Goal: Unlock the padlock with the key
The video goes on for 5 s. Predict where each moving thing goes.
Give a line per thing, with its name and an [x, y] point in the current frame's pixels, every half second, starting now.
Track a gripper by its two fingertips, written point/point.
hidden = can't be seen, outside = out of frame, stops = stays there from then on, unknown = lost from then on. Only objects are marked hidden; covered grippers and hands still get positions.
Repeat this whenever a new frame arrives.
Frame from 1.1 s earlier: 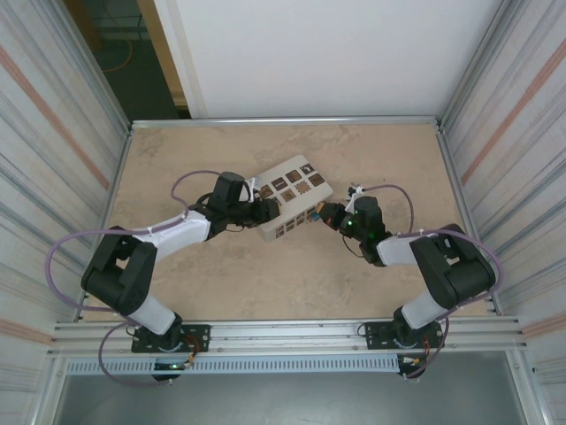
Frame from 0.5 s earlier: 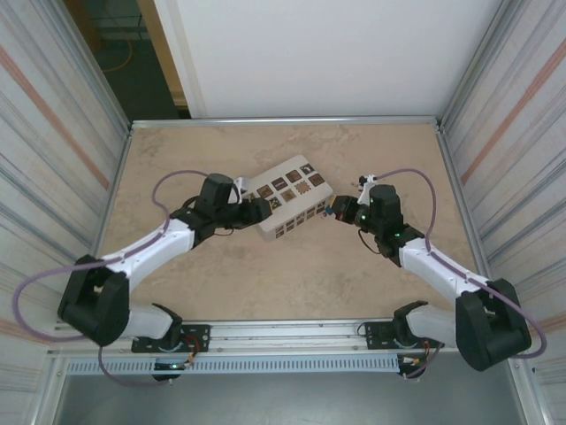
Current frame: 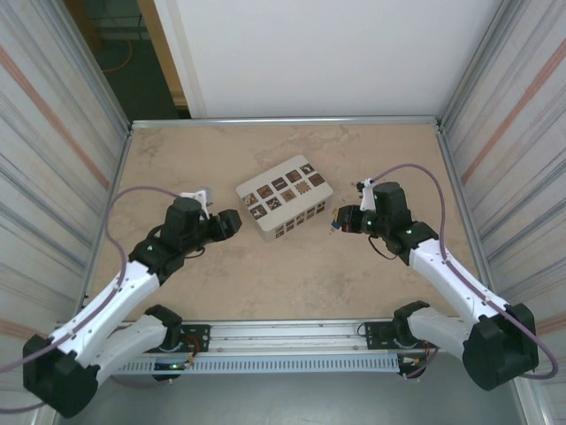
small blue padlock with key: [336, 223] [346, 242] [345, 264] [336, 277] [333, 281] stops
robot's left gripper: [223, 221]/[239, 217] [191, 225]/[214, 217] [182, 227]/[206, 219] [180, 228]/[205, 220] [180, 230]/[205, 221] [180, 230]/[205, 221] [180, 230]/[205, 222] [178, 230]/[203, 221] [172, 229]/[198, 218] [162, 229]/[190, 215] [162, 232]/[190, 217]
robot's right gripper: [337, 213]/[337, 213] [347, 234]/[347, 234] [345, 261]/[345, 261] [334, 270]/[334, 270] [332, 275]/[332, 276] [328, 273]/[335, 274] [332, 267]/[344, 269] [346, 244]/[365, 248] [367, 214]/[396, 222] [386, 208]/[416, 217] [389, 209]/[419, 217]

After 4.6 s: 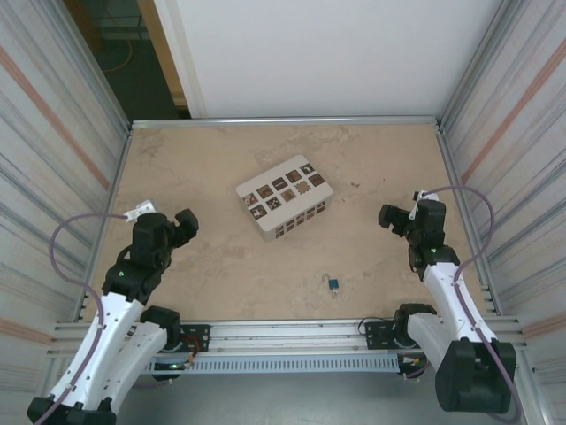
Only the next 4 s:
robot's left gripper: [161, 230]/[188, 215] [163, 233]/[190, 218] [164, 233]/[191, 218] [163, 232]/[191, 217] [148, 208]/[181, 197] [145, 211]/[178, 203] [157, 211]/[189, 206] [159, 204]/[190, 200] [163, 206]/[193, 204]
robot's right gripper: [388, 209]/[418, 218] [389, 210]/[419, 218] [386, 199]/[415, 203] [379, 191]/[407, 194] stops

